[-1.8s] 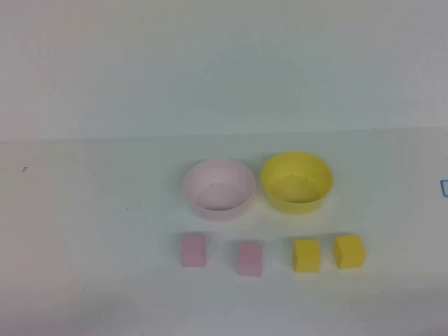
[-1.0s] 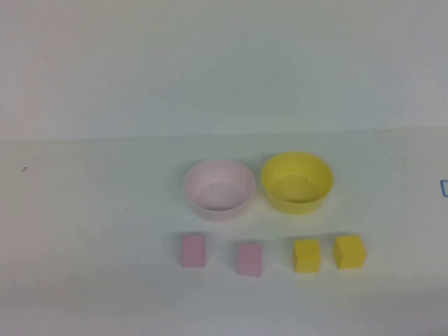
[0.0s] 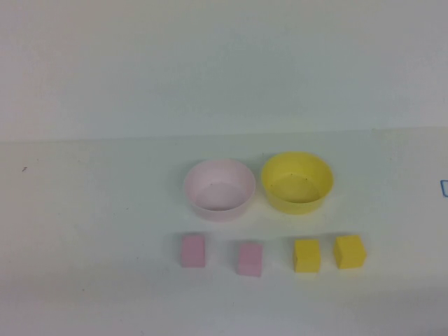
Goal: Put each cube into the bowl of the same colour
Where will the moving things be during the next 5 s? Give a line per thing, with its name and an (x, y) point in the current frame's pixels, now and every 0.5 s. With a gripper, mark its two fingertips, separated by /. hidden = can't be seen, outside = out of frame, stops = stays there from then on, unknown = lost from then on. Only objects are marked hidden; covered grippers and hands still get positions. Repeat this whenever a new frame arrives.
robot's left gripper: outside outside (165, 165)/(165, 165) (162, 147)/(162, 147) (147, 165)/(147, 165) (142, 156)/(142, 156) (43, 19)/(43, 19) (51, 119)/(51, 119) (117, 202)/(117, 202) (138, 223)/(150, 226) (168, 229)/(200, 229)

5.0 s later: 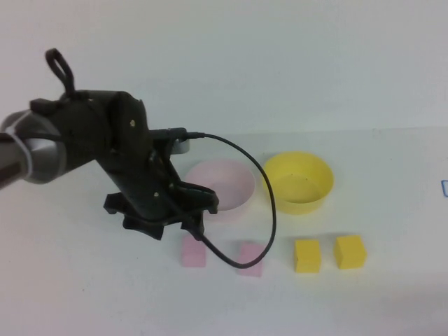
pink cube: (193, 251) (193, 251) (192, 251) (191, 251) (189, 252) (186, 245) (193, 205) (211, 149) (212, 158) (213, 170) (212, 193)
robot's left gripper: (168, 229)/(200, 229) (197, 227)/(224, 227) (180, 226)/(207, 223) (180, 246)/(206, 243) (180, 248)/(204, 250) (184, 245)/(200, 246) (191, 199)/(205, 202) (215, 144)/(228, 146) (212, 155)/(231, 159) (211, 150)/(231, 154) (208, 161)/(221, 165)

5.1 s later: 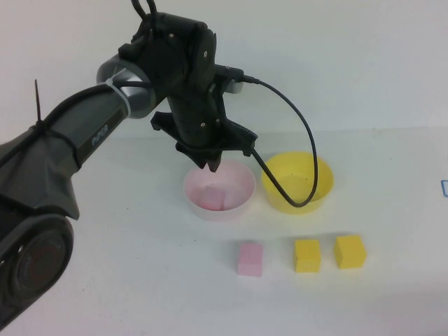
pink cube: (250, 259) (250, 259) (250, 259) (250, 259) (255, 251) (265, 237) (274, 223) (250, 187) (236, 176) (234, 190) (234, 191)
robot's left gripper: (212, 162)/(217, 164) (257, 175)/(257, 175) (241, 226)/(241, 226) (230, 243)/(265, 248) (243, 252)/(277, 252) (246, 258)/(264, 259) (270, 221)/(288, 222) (225, 161)/(242, 161) (228, 169)/(248, 168) (240, 176)/(244, 177) (219, 91)/(219, 91)

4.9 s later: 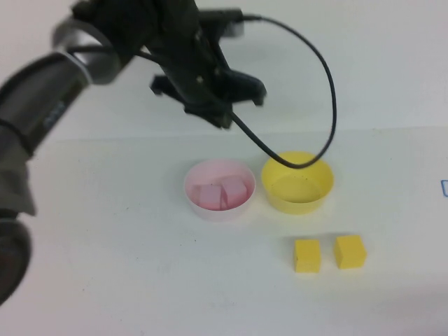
robot's left gripper: (230, 117)/(230, 117) (210, 5)/(210, 5) (150, 97)/(150, 97) (99, 256)/(99, 256) outside outside outside outside outside outside outside

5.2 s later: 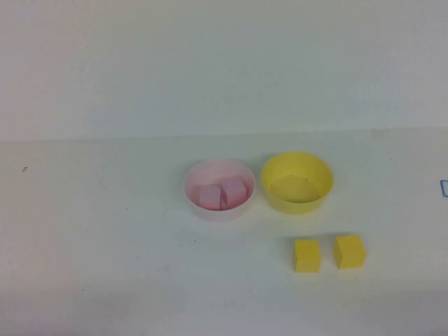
yellow cube: (349, 251) (349, 251) (349, 251) (349, 251) (349, 251) (349, 251) (349, 251) (351, 251) (350, 236) (336, 200) (299, 179)
robot's right gripper: outside outside outside outside (398, 196)/(398, 196) (367, 213)/(367, 213) (347, 224)/(379, 220) (336, 248)/(367, 243) (340, 252)/(359, 249) (327, 184)/(345, 180) (302, 154)/(327, 149)

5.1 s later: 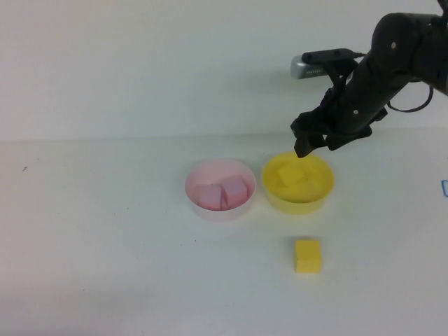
yellow cube: (292, 175) (293, 184) (293, 184) (293, 184) (293, 184) (293, 184) hidden hidden (293, 184) stops
yellow cube: (307, 255) (307, 255) (307, 255) (307, 255) (307, 255) (306, 250) (304, 221) (307, 183) (319, 164) (318, 177) (316, 183)
robot's right gripper: (300, 151)/(327, 145) (328, 127)/(328, 127) (334, 191)/(334, 191) (322, 233)/(323, 233) (290, 251)/(333, 247) (285, 256)/(328, 249) (300, 251)/(319, 248) (289, 178)/(308, 172) (314, 158)/(331, 152) (302, 172)/(327, 163) (328, 128)/(329, 128)

